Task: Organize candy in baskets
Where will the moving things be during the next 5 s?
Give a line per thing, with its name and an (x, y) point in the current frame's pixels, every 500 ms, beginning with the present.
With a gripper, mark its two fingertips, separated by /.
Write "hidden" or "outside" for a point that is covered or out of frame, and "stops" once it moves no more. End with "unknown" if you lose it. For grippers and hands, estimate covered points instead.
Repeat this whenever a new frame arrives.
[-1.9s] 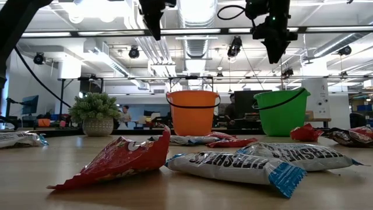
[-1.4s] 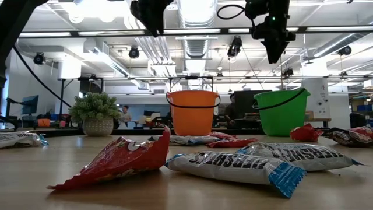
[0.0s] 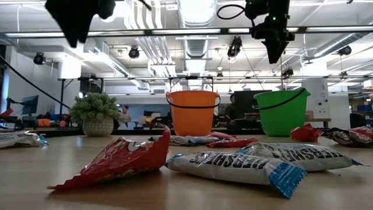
red candy packet: hidden hidden hidden hidden hidden hidden hidden (7, 109) (40, 88) (95, 54) (150, 19)
robot's left gripper: (73, 48)/(81, 44) (54, 65)/(64, 61) (4, 50)/(14, 38) outside outside outside outside outside (31, 64)/(31, 64) (130, 25)/(130, 25) (157, 15)/(157, 15)
robot's right gripper: (271, 65)/(274, 65) (273, 65)/(276, 65) (274, 65)/(276, 65) (284, 63)/(286, 63) (281, 60)/(284, 61) (285, 52)/(287, 53) (286, 50)/(289, 51) (286, 50)/(289, 51) (273, 33)/(275, 38) (269, 14)/(269, 21) (259, 5)/(258, 13)

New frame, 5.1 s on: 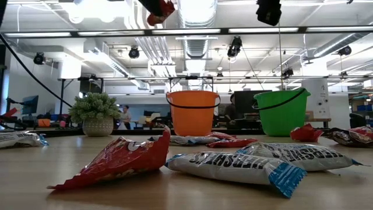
red candy packet: (161, 12) (162, 20) (173, 11) (177, 8) (177, 9) (177, 8) (177, 7) (177, 7) (180, 7) (188, 7) (208, 4)
robot's left gripper: (158, 15)/(158, 15) (159, 24)/(159, 24) (171, 13)/(171, 13) (174, 11)/(174, 11) (174, 11)/(174, 11) (176, 10)/(176, 10) (178, 9)/(178, 9) (178, 9)/(178, 9) (178, 9)/(178, 7) (175, 7)/(175, 5) (165, 4)/(165, 2)
robot's right gripper: (258, 5)/(256, 13) outside outside outside/(187, 0) outside/(185, 5) (181, 0)/(182, 9) (179, 0)/(180, 5) (179, 2)/(179, 2) (182, 3)/(182, 3) (189, 6)/(189, 6) outside

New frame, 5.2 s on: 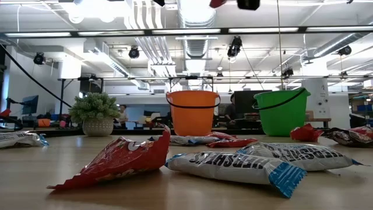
red candy packet: (219, 1) hidden hidden hidden (252, 8) (257, 25) (263, 32) (269, 39) (271, 46) (273, 52) hidden
robot's left gripper: (163, 5)/(162, 3) (155, 7)/(154, 6) outside outside (144, 11)/(143, 11) (143, 21)/(143, 20) (144, 33)/(145, 33) (147, 45)/(149, 46) stops
robot's right gripper: outside outside outside outside (253, 3)/(253, 3) (257, 23)/(257, 23) (264, 34)/(264, 34) (269, 38)/(269, 38) (271, 41)/(271, 41) (273, 52)/(274, 52) (271, 50)/(275, 52)

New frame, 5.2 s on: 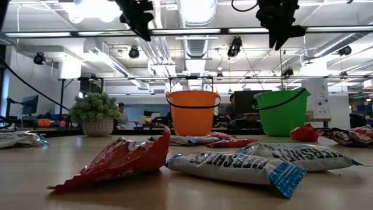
robot's left gripper: (148, 39)/(150, 39) (148, 21)/(150, 21) (149, 30)/(154, 28) (158, 24)/(161, 22) (149, 24)/(151, 22) (150, 13)/(150, 6) outside outside outside (43, 6)/outside (19, 39)/outside
robot's right gripper: (271, 49)/(275, 52) (271, 50)/(274, 52) (271, 50)/(274, 52) (272, 48)/(275, 50) (268, 41)/(271, 44) (263, 36)/(266, 39) (260, 25)/(262, 29) (261, 12)/(263, 17) stops

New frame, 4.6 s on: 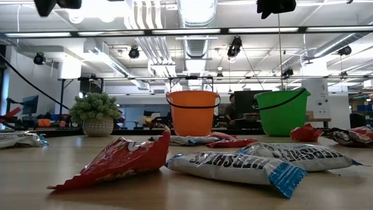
robot's left gripper: (40, 15)/outside (15, 43)/outside outside outside outside outside outside outside outside outside (41, 24)/(41, 24)
robot's right gripper: (260, 13)/(262, 18) (261, 11)/(264, 16) outside outside stops

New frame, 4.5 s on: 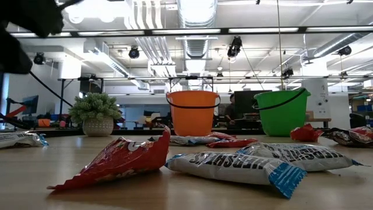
dark brown candy packet: hidden hidden (150, 6) (155, 7) (163, 8) (171, 8) (177, 13) (180, 15) (180, 10) (179, 12) (178, 13)
robot's left gripper: outside (41, 24)/(41, 24) (126, 6)/(126, 6) (170, 2)/(170, 2) (177, 6)/(177, 6) (176, 3)/(176, 3) (178, 14)/(178, 14) (180, 13)/(180, 13) (180, 11)/(180, 11) (179, 14)/(179, 14) (178, 14)/(179, 14)
robot's right gripper: outside outside outside outside/(254, 8) outside/(213, 9) outside/(192, 7) outside/(187, 8) (184, 0)/(191, 14) (179, 1)/(186, 15) (179, 10)/(182, 16) (180, 12)/(181, 12)

